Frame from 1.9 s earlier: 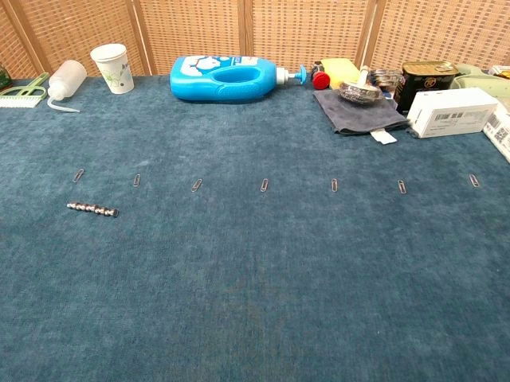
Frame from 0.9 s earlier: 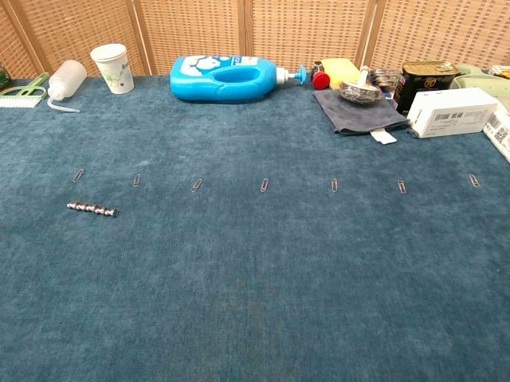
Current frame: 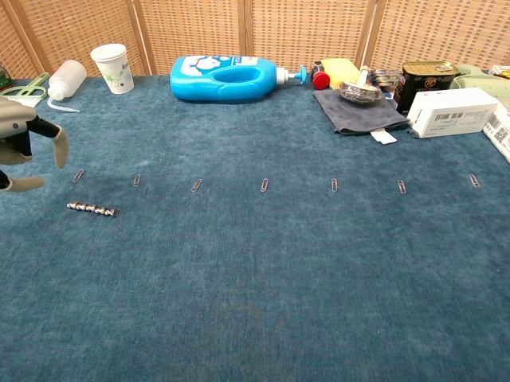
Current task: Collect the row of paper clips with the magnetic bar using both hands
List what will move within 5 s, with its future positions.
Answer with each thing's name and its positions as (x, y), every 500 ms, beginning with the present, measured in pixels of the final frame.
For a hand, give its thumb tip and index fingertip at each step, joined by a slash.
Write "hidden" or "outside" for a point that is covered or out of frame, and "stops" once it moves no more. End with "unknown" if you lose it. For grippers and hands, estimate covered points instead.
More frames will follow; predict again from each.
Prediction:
silver beaded magnetic bar: (92, 209) (92, 209) (92, 209) (92, 209) (93, 208) (93, 208) (93, 198) (71, 161) (37, 150) (39, 152) (59, 156)
left robot hand: (42, 181)/(61, 166) (64, 197)/(79, 184) (73, 208)/(83, 196) (76, 210)/(86, 199) (80, 210)/(87, 201) (80, 209)/(84, 202) (79, 197)/(83, 190) (58, 157)/(62, 150) (23, 145)/(27, 138) (27, 148)/(31, 141) (48, 152)/(52, 145)

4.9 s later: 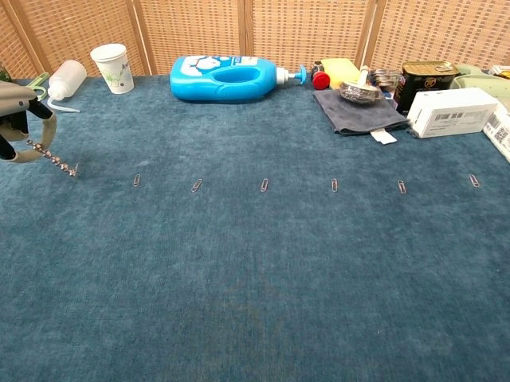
silver beaded magnetic bar: (52, 158) (86, 152) (116, 153) (132, 146) (167, 148) (180, 156) (185, 163) (205, 155) (235, 154) (251, 159) (257, 157)
metal paper clip: (76, 169) (110, 164) (137, 166) (154, 160) (188, 162) (200, 170) (204, 177) (223, 169) (253, 167) (268, 172) (273, 170)
metal paper clip: (137, 181) (137, 181) (138, 179) (151, 171) (184, 173) (196, 181) (199, 188) (218, 180) (248, 180) (263, 184) (268, 183)
metal paper clip: (197, 185) (197, 185) (197, 185) (197, 185) (197, 185) (196, 186) (196, 186) (214, 179) (244, 178) (259, 183) (265, 181)
left robot hand: (41, 154)/(45, 146) (76, 148)/(80, 141) (106, 149)/(110, 143) (124, 144)/(128, 137) (159, 144)/(163, 138) (173, 152)/(177, 146) (178, 159)/(182, 153) (198, 151)/(202, 145) (229, 150)/(233, 144) (244, 155)/(248, 149) (251, 154)/(255, 148)

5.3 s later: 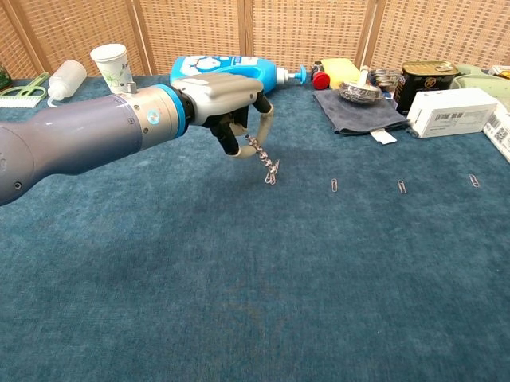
silver beaded magnetic bar: (261, 153) (266, 153) (271, 147) (274, 152) (274, 168) stops
metal paper clip: (277, 166) (282, 165) (286, 158) (292, 159) (296, 168) stops
metal paper clip: (273, 178) (278, 178) (283, 170) (291, 168) (299, 173) stops
metal paper clip: (269, 177) (274, 177) (279, 169) (287, 166) (295, 169) stops
metal paper clip: (273, 178) (277, 178) (282, 170) (290, 168) (297, 172) stops
left robot hand: (255, 150)/(259, 143) (260, 150)/(264, 143) (265, 144)/(269, 137) (272, 144)/(278, 132) (280, 150)/(287, 131) (262, 131)/(270, 105) (138, 105)/(147, 92) outside outside outside outside
right robot hand: outside outside outside outside outside outside outside outside (488, 135)/(452, 47) (367, 134)/(338, 53) (323, 129)/(303, 71)

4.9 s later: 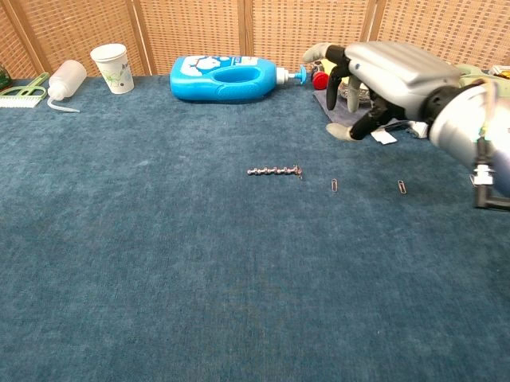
right robot hand: (328, 127)/(304, 60) (304, 138)/(297, 115) (291, 158)/(284, 141) (277, 165)/(272, 150) (272, 165)/(268, 151) (271, 165)/(267, 152) (270, 169)/(266, 156) (271, 171)/(268, 159) (273, 174)/(270, 162) stops

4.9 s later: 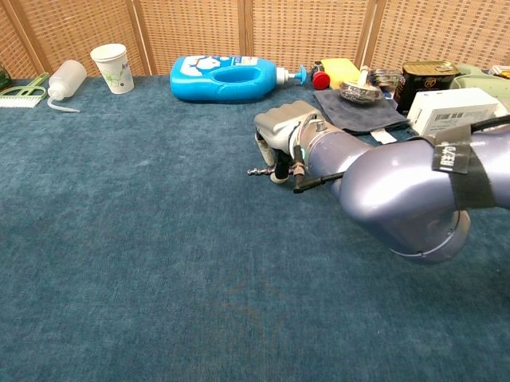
silver beaded magnetic bar: (274, 171) (274, 171) (274, 171) (274, 171) (275, 171) (275, 169) (283, 156) (307, 152) (319, 163) (318, 170) (314, 172)
metal paper clip: hidden hidden hidden hidden hidden hidden (315, 150) (334, 154) (345, 165) (344, 171) (340, 174)
metal paper clip: hidden hidden hidden hidden hidden hidden (317, 157) (335, 161) (347, 172) (346, 179) (342, 181)
metal paper clip: hidden hidden hidden hidden hidden hidden (313, 152) (332, 156) (344, 166) (342, 173) (338, 175)
metal paper clip: hidden hidden hidden hidden hidden hidden (316, 154) (335, 158) (346, 169) (345, 175) (342, 178)
right robot hand: (272, 176)/(272, 165) (273, 176)/(273, 166) (272, 176)/(274, 167) (272, 176)/(273, 167) (272, 176)/(274, 167) (273, 173)/(274, 165) (280, 161)/(282, 151) (305, 157)/(307, 148) (317, 168)/(319, 158) (316, 175)/(318, 166) (312, 178)/(314, 168)

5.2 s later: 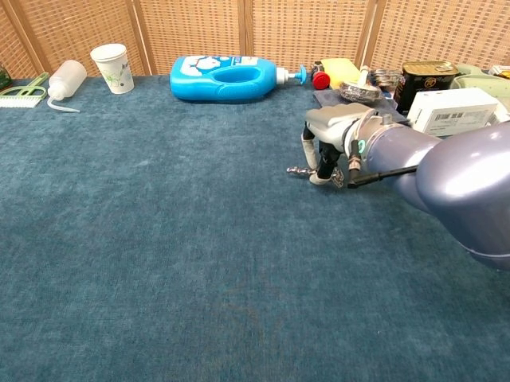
silver beaded magnetic bar: (313, 173) (344, 153) (376, 161) (386, 168) (388, 171) (390, 166) (408, 154) (438, 150) (450, 158) (458, 165) (463, 169)
metal paper clip: (339, 174) (370, 155) (403, 165) (414, 173) (415, 177) (417, 172) (435, 160) (468, 157) (480, 166) (487, 174) (491, 178)
metal paper clip: (341, 181) (372, 162) (404, 172) (414, 180) (415, 183) (417, 179) (435, 167) (467, 163) (478, 172) (485, 180) (488, 185)
metal paper clip: (337, 176) (368, 157) (401, 167) (411, 175) (413, 178) (415, 174) (433, 162) (465, 158) (477, 167) (484, 175) (488, 180)
metal paper clip: (340, 178) (371, 159) (403, 169) (414, 177) (415, 181) (417, 177) (435, 164) (467, 161) (478, 170) (485, 178) (489, 182)
metal paper clip: (337, 182) (368, 163) (400, 172) (410, 180) (411, 184) (413, 180) (431, 167) (463, 164) (474, 173) (481, 180) (485, 185)
metal paper clip: hidden (402, 187) (402, 187) (402, 187) (403, 187) (406, 181) (424, 171) (454, 165) (461, 174) (466, 179) (477, 183)
right robot hand: (311, 178)/(313, 168) (341, 158)/(344, 149) (373, 166)/(377, 157) (383, 173)/(387, 164) (384, 177)/(388, 167) (386, 172)/(391, 162) (403, 160)/(408, 150) (434, 155)/(439, 146) (446, 163)/(451, 154) (454, 171)/(458, 162) (457, 175)/(462, 166)

